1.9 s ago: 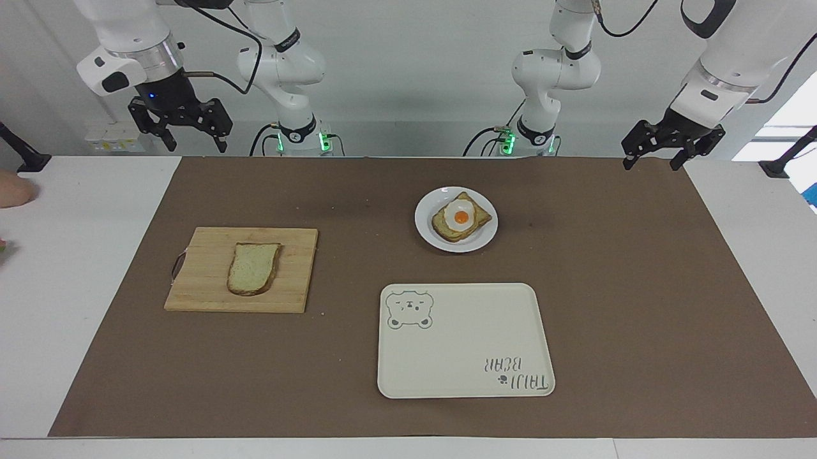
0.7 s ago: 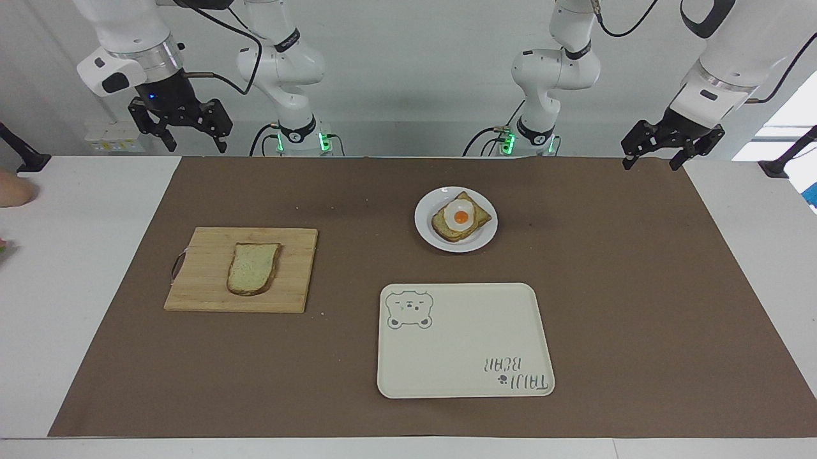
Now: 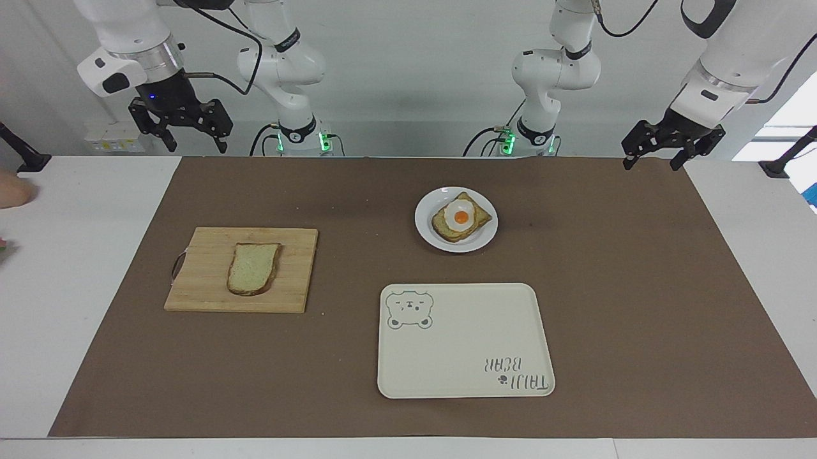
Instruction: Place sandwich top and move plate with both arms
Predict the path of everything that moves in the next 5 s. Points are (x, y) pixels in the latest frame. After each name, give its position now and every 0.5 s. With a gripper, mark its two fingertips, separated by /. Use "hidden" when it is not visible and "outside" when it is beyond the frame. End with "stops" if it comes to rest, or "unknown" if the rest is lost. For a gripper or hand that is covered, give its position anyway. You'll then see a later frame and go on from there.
robot's right gripper: (175, 148)/(222, 150) (175, 148)/(222, 150) (175, 148)/(222, 150) (176, 149)/(223, 150) (182, 162)/(228, 163) (199, 194)/(242, 192) (204, 233)/(244, 231) (210, 261)/(247, 260) (209, 272)/(244, 271) (217, 281)/(250, 279) (219, 281)/(250, 279)

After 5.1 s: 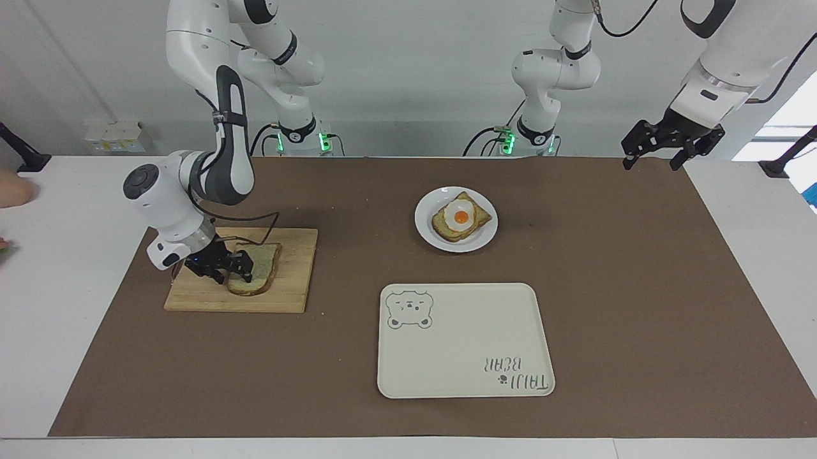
plain bread slice: (254, 268) (254, 268) (255, 268) (262, 261) (288, 241) (342, 228) (390, 218) (430, 219) (454, 214) (460, 211) (462, 217)
robot's right gripper: (221, 281)/(249, 280) (232, 282)/(236, 282) (233, 282)/(235, 282) (235, 272)/(238, 272) (264, 253)/(267, 253) (323, 242)/(326, 241) (375, 229)/(378, 228) (416, 231)/(418, 230) (439, 225)/(441, 224) (445, 221)/(448, 220) (445, 229)/(447, 228)

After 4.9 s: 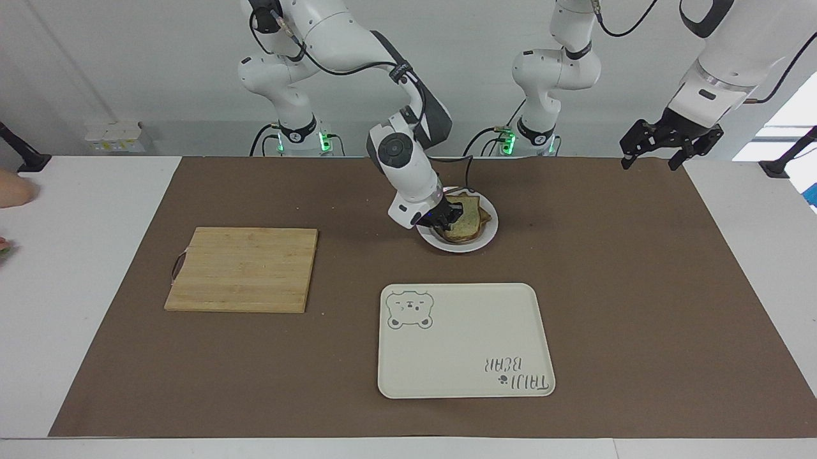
plain bread slice: (462, 217) (462, 218) (460, 218) (460, 218) (460, 218) (460, 218) (457, 217) (457, 216) (462, 218) (473, 223) (480, 236)
white plate with egg toast: (456, 219) (456, 219) (456, 219) (456, 219) (456, 219) (456, 219) (455, 219) (455, 218) (461, 219) (473, 224) (479, 237)
robot's left gripper: (627, 166)/(670, 166) (601, 174)/(640, 177) (567, 195)/(601, 202) (526, 214)/(554, 226) (492, 228)/(511, 236) (486, 224)/(503, 232) (484, 223)/(491, 226) (484, 217)/(488, 219) (490, 215)/(493, 216) (505, 219)/(506, 220) (512, 231)/(513, 232)
robot's right gripper: (445, 229)/(447, 228) (439, 229)/(453, 227) (416, 238)/(449, 230) (376, 246)/(412, 240) (329, 233)/(367, 231) (276, 219)/(317, 221) (237, 188)/(280, 192) (204, 157)/(248, 161) (191, 143)/(236, 148) stops

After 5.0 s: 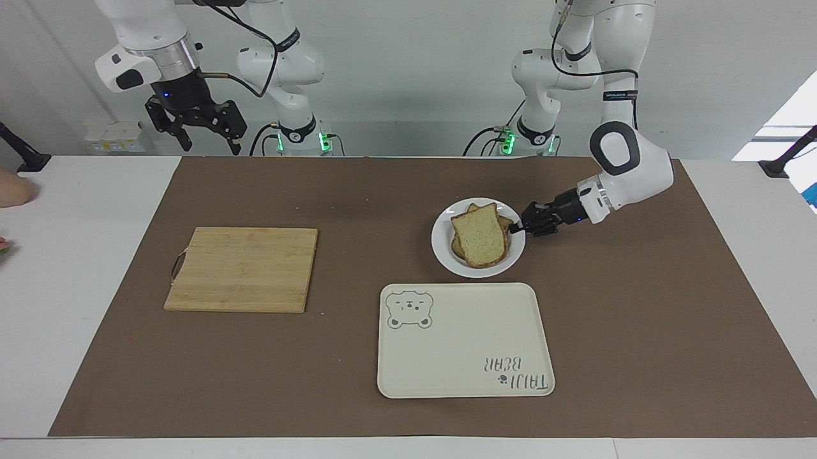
plain bread slice: (480, 236) (485, 263) (476, 312) (466, 336) stops
white plate with egg toast: (479, 237) (483, 266) (472, 314) (464, 338) stops
robot's left gripper: (512, 231)/(513, 233) (519, 256)/(521, 257) (514, 293)/(516, 294) (499, 322)/(501, 323) (497, 320)/(499, 320) (518, 305)/(531, 307) (551, 283)/(571, 285) (596, 258)/(627, 258) (633, 237)/(673, 235) (643, 193)/(685, 191) (639, 170)/(683, 169)

